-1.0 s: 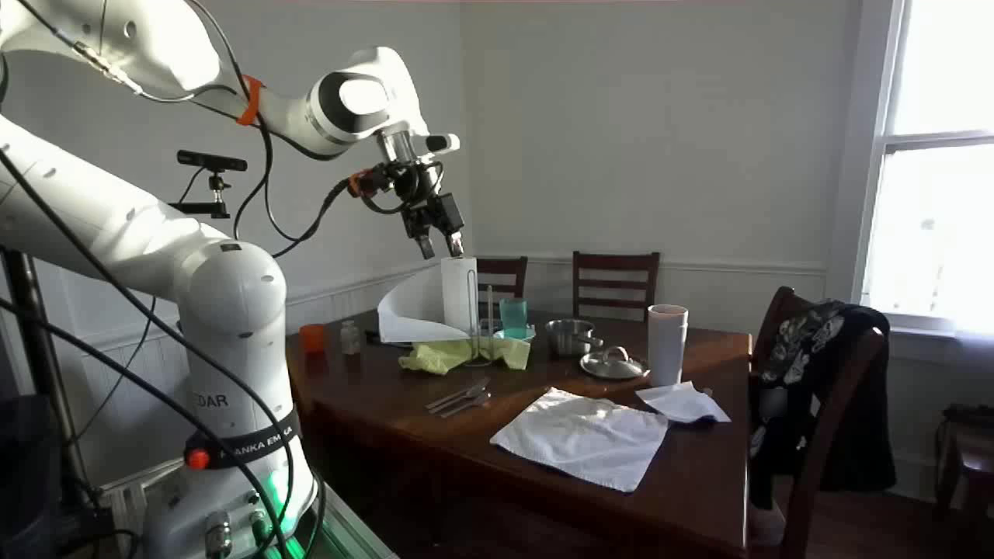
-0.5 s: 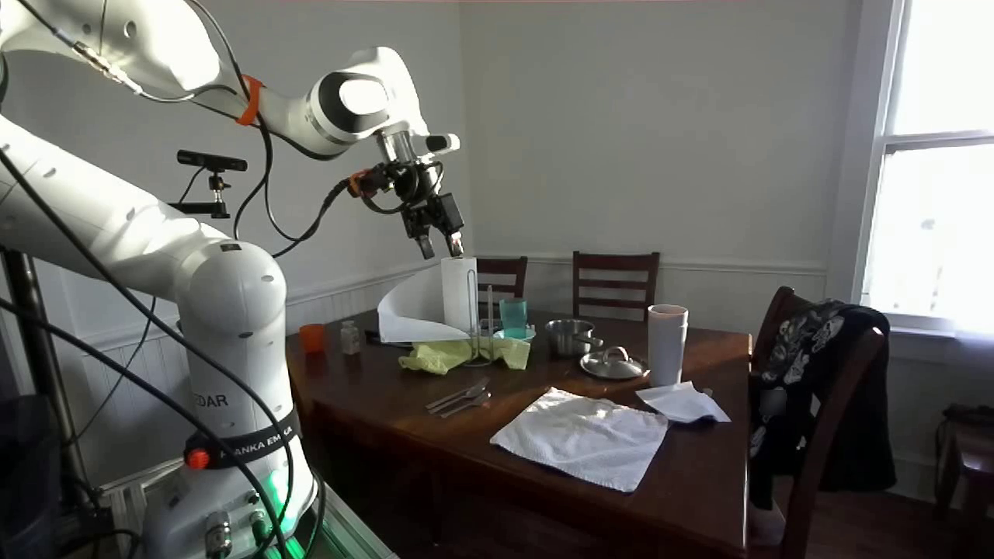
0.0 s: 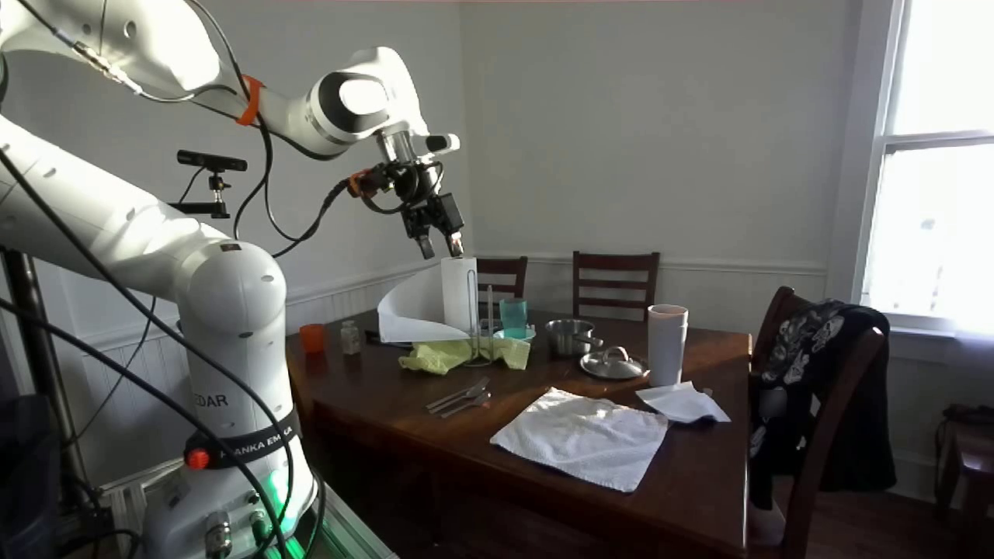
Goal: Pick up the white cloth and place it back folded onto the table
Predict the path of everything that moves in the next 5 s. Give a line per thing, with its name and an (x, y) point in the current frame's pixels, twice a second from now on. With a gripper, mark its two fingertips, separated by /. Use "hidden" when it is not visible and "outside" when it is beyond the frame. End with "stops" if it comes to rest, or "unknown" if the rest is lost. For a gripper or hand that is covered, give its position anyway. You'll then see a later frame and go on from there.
gripper: (459, 254)/(434, 257) (459, 254)/(434, 257) (459, 255)/(434, 258) (488, 272)/(465, 269) (515, 318)/(492, 310) (537, 361)/(514, 350) (555, 377)/(531, 365) (553, 387)/(530, 374) (570, 417)/(548, 401) (589, 429)/(569, 410) (596, 438)/(577, 417)

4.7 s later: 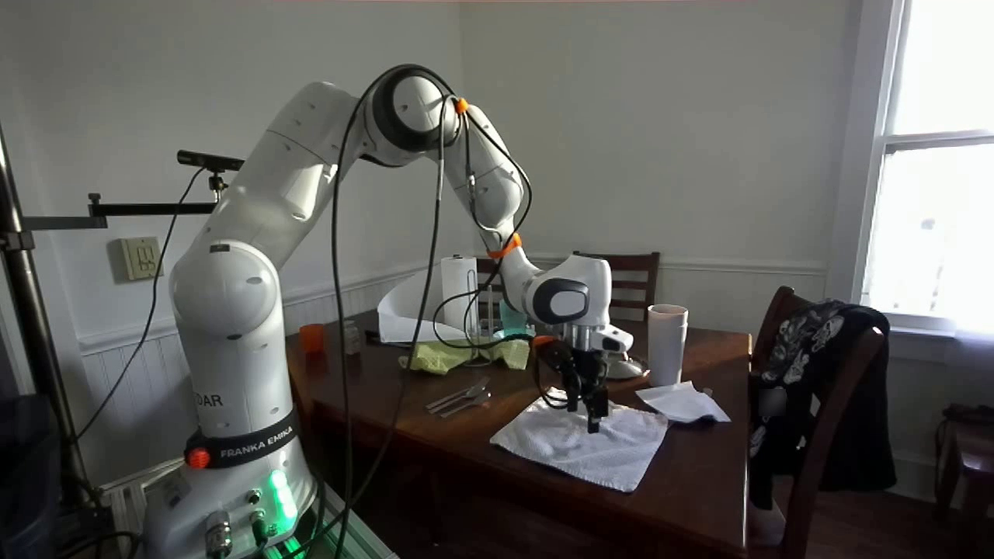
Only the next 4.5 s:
white cloth: (582, 438) (583, 436) (583, 432) (579, 426) (554, 407) (512, 378) (529, 397) (547, 409) (560, 413) (574, 417)
gripper: (593, 431)/(574, 412) (598, 438)/(580, 419) (594, 432)/(586, 425) (589, 417)/(587, 415) (567, 392)/(565, 390) (511, 358)/(509, 356) (523, 371)/(521, 368) (564, 420)/(562, 417) (597, 420)/(589, 410) (602, 395)/(578, 379)

